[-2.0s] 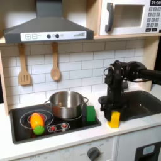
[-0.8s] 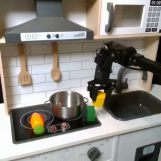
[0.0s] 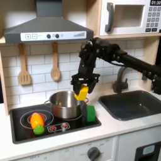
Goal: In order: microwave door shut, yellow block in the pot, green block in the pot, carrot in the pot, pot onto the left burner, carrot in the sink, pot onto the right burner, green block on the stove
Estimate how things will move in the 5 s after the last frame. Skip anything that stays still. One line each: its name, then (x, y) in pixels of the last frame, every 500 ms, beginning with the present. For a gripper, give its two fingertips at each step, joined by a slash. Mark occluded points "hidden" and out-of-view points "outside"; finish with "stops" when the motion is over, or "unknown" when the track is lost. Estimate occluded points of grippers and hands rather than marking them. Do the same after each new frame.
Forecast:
yellow block: (81, 93) (74, 92) (69, 94) (69, 102) (69, 103) stops
gripper: (76, 93)/(85, 92) (68, 91)/(77, 90) (64, 93)/(73, 92) (63, 92)/(75, 91) (67, 95)/(80, 93) (79, 98)/(91, 96) (84, 102)/(97, 100) (87, 106)/(100, 104) (87, 108)/(100, 106) (85, 110)/(98, 107) (85, 110)/(98, 108)

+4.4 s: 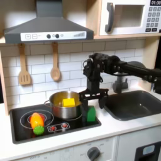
green block: (91, 113) (91, 113) (91, 113) (91, 114) (92, 114) (92, 112) (90, 103) (87, 95) (75, 91) (72, 94) (68, 101)
gripper: (86, 109)/(98, 107) (85, 110)/(97, 108) (85, 112)/(97, 110) (84, 114)/(96, 112) (87, 114)/(94, 113) (88, 114)/(94, 113) (88, 106)/(94, 105) (81, 94)/(88, 94) (70, 90)/(76, 89) (65, 94)/(72, 93) (62, 97)/(74, 95)

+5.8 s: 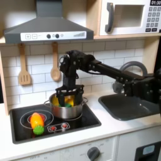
yellow block: (68, 103) (68, 103) (67, 104) (65, 106) (64, 107) stops
green block: (65, 107) (65, 107) (63, 108) (61, 109) (60, 110) (59, 110) stops
steel pot: (66, 105) (66, 105) (65, 106) (63, 109) (62, 109) stops
gripper: (62, 105)/(74, 103) (61, 106)/(73, 103) (59, 107)/(72, 104) (53, 108)/(66, 105) (50, 109)/(63, 106) (50, 109)/(63, 106) (47, 107)/(61, 104) (41, 109)/(55, 106) (36, 115)/(50, 111) (32, 118)/(47, 115) (30, 120)/(45, 117)

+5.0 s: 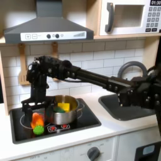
toy carrot: (37, 123) (37, 123) (37, 124) (37, 124) (37, 124) (38, 122) (39, 115) (39, 109) (48, 105) (59, 103) (66, 103)
gripper: (30, 120)/(45, 117) (28, 123)/(43, 120) (28, 125)/(42, 121) (28, 125)/(43, 122) (30, 125)/(41, 123) (32, 124)/(43, 122) (32, 120)/(43, 118) (31, 109)/(42, 108) (44, 99)/(54, 98) (56, 98)/(66, 97) (57, 98)/(71, 97)

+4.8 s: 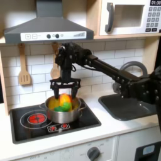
yellow block: (65, 107) hidden hidden hidden (57, 108) (52, 109) (45, 110) (41, 112) (39, 113) (40, 112) (41, 112)
green block: (60, 110) (59, 111) (59, 111) (52, 112) (46, 113) (41, 114) (33, 116) (29, 118) (26, 119) (27, 119) (28, 119)
toy carrot: (65, 102) (67, 104) (68, 106) (62, 108) (57, 110) (52, 111) (45, 113) (41, 115) (39, 116) (41, 116) (41, 116)
steel pot: (63, 109) (63, 109) (63, 109) (59, 111) (55, 112) (49, 113) (42, 115) (38, 117) (36, 118) stops
gripper: (57, 97)/(70, 97) (59, 102)/(72, 101) (60, 109)/(73, 106) (56, 111)/(69, 109) (49, 114)/(63, 112) (44, 115)/(58, 112) (36, 117)/(50, 114) (31, 119)/(45, 116) (29, 120)/(43, 116) (31, 120)/(45, 117) (36, 120)/(49, 117)

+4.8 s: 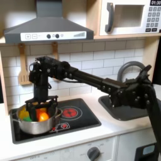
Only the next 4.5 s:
yellow block: (41, 112) (42, 112) (42, 111) (42, 111) (42, 111) (44, 111) (46, 110) (47, 111) stops
green block: (28, 119) (28, 118) (28, 118) (28, 118) (28, 118) (31, 117) (32, 116) (33, 115) (36, 115) (36, 115)
toy carrot: (42, 116) (40, 116) (38, 116) (39, 116) (39, 116) (44, 116) (47, 116) (48, 112) (50, 104) (66, 89)
steel pot: (37, 119) (38, 117) (38, 117) (38, 117) (38, 117) (41, 116) (44, 116) stops
gripper: (35, 120)/(48, 117) (42, 119)/(49, 117) (45, 118)/(46, 118) (41, 108)/(50, 106) (40, 113)/(52, 110) (42, 123)/(54, 119) (43, 123)/(52, 120) (42, 117)/(51, 115) (43, 106)/(52, 104) (59, 92)/(68, 91)

